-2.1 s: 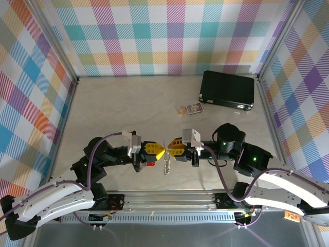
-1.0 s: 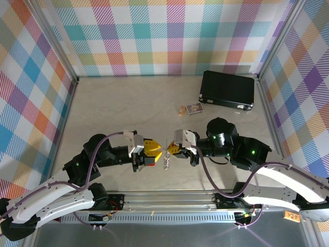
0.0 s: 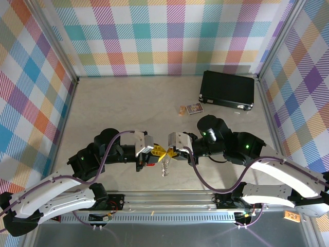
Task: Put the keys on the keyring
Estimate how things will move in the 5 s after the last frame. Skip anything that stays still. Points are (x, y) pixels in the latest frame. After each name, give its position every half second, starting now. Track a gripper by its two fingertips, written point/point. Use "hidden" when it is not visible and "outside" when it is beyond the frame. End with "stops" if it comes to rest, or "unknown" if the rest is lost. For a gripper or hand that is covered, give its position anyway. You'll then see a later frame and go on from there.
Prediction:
metal keyring holder with rings: (166, 163) (164, 160) (163, 157) (155, 155) (149, 155) (143, 153) stops
key with yellow tag: (163, 156) (161, 155) (159, 153) (150, 151) (144, 149) (139, 147) (136, 148) stops
robot's left gripper: (165, 152)/(166, 153) (164, 152)/(165, 152) (161, 150)/(161, 150) (152, 146)/(152, 147) (145, 144)/(146, 144) (140, 142)/(140, 142) (137, 143)/(137, 143) stops
robot's right gripper: (168, 154)/(168, 153) (167, 155)/(167, 151) (173, 154)/(177, 136) (172, 145)/(181, 135) (159, 152)/(169, 147) (148, 160)/(157, 156) (143, 161)/(149, 158) (143, 162)/(147, 160) (145, 163)/(147, 161) (146, 162)/(146, 162) (152, 161)/(152, 161)

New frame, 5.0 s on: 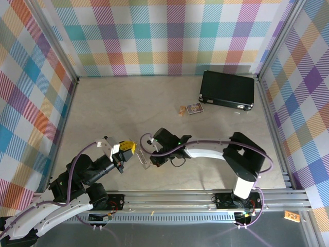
metal keyring holder with rings: (140, 154) (148, 157) (156, 162) (160, 164) stops
key with yellow tag: (134, 148) (143, 152) (151, 156) (155, 158) stops
key with red tag: (150, 164) (162, 159) (167, 158) (167, 159) (165, 157) (165, 156) (166, 156) (165, 156) (165, 156) stops
robot's left gripper: (135, 143)/(135, 144) (144, 147)/(144, 147) (155, 153)/(155, 153) (159, 155)/(159, 156) stops
robot's right gripper: (152, 161)/(152, 161) (164, 154)/(164, 154) (170, 157)/(170, 156) (168, 156)/(168, 156) (168, 154)/(168, 154) (168, 153)/(168, 153) (168, 153)/(168, 153) (167, 153)/(167, 153) stops

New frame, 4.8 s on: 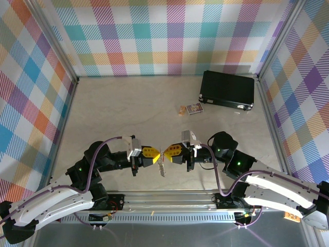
robot's right gripper: (165, 153)/(165, 153) (165, 156)/(165, 155) (165, 157)/(165, 157) (165, 158)/(165, 158) (166, 158)/(166, 157) (168, 161)/(168, 157) (168, 158)/(168, 154) (165, 159)/(165, 155) stops

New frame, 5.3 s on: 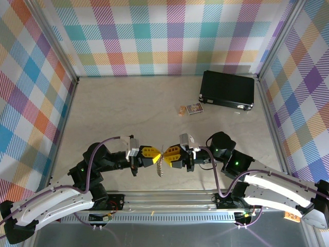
key with red tag: (161, 160) (165, 162) (165, 162) (165, 162) (167, 158) (168, 157) (167, 159) stops
robot's right gripper: (164, 159)/(164, 155) (165, 154)/(165, 149) (165, 157)/(165, 153) (164, 158)/(164, 157) (165, 156)/(165, 156) (166, 153)/(166, 153) (166, 155)/(166, 155) stops

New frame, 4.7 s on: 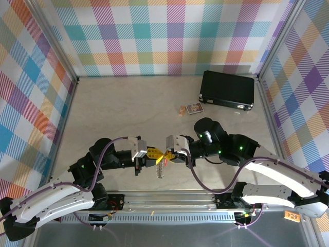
metal keyring holder with rings: (160, 166) (163, 167) (163, 165) (164, 164) (162, 163) (162, 163) (163, 163) (165, 163) (166, 162) (164, 163) (164, 164)
robot's right gripper: (166, 156)/(166, 156) (167, 157)/(167, 156) (168, 159)/(168, 154) (166, 158)/(166, 149) (166, 155)/(166, 152) (164, 156)/(164, 156) (166, 155)/(165, 155) (166, 156)/(166, 156) (168, 159)/(168, 154) (166, 158)/(166, 155) (166, 157)/(166, 156)

